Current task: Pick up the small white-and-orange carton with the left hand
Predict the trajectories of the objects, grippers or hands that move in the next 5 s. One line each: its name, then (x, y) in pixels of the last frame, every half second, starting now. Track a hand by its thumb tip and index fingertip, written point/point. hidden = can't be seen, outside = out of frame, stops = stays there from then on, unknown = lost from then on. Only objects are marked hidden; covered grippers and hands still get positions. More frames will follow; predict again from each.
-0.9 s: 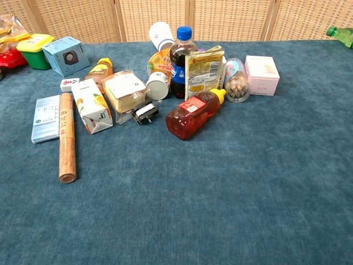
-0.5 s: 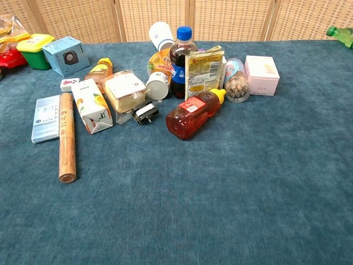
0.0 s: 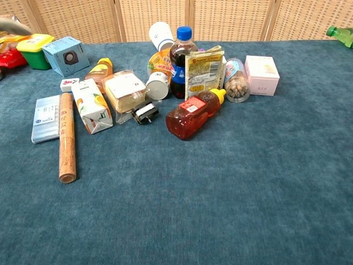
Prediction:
white-and-orange carton: (92, 106) (92, 106) (92, 106) (92, 106) (93, 106) (93, 105) (95, 103) (90, 105) (83, 98) (81, 61) (88, 24)
plastic-wrapped bread: (125, 93) (125, 93) (125, 93) (125, 93) (125, 93) (127, 92) (132, 91) stops
left robot hand: (0, 91)/(31, 33) (17, 121)/(66, 75) (40, 128)/(91, 89) (49, 132)/(100, 97) (58, 134)/(107, 100) (66, 127)/(110, 100) (78, 124)/(117, 103) (79, 121)/(106, 102) (73, 110)/(98, 90) (67, 66)/(91, 43) (68, 29)/(91, 3)

